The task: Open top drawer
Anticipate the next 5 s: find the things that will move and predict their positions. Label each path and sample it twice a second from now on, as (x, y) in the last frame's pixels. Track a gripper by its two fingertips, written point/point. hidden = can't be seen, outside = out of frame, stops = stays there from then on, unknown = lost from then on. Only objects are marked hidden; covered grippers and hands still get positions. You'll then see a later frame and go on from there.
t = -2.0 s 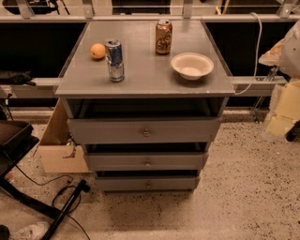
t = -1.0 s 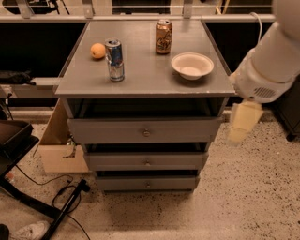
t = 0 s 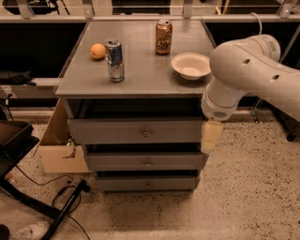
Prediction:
robot gripper with yellow fingers: (205, 153)/(202, 102) (199, 156)/(197, 109) (192, 158)/(190, 116) (189, 156)/(188, 118) (188, 152)/(187, 119) (187, 143)/(187, 124) (189, 134)/(188, 129) stops

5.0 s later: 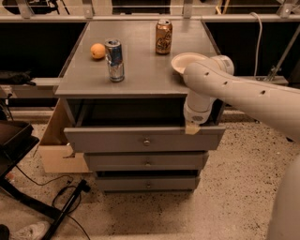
gray drawer with metal knob: (145, 127) (145, 128) (145, 131) (145, 134) (144, 137) (144, 139) stops
robot gripper with yellow fingers: (190, 134)/(190, 130) (192, 135)/(191, 132) (194, 139)/(193, 135) (195, 141)/(195, 137) (199, 146)/(198, 142) (202, 150)/(201, 146) (200, 150)/(199, 147) (201, 155)/(199, 141) (204, 169)/(199, 127) (205, 174)/(200, 128) (210, 189)/(203, 143)

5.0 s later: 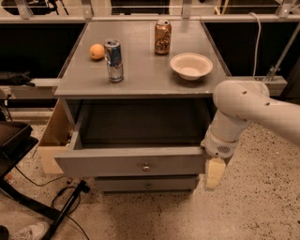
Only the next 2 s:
gray drawer with metal knob: (144, 140) (144, 149) (144, 153) (144, 156) (144, 159)
robot gripper with yellow fingers: (210, 189)/(203, 143) (210, 186)/(207, 169) (211, 188)/(209, 181) (213, 193)/(211, 187) (215, 198)/(213, 193)

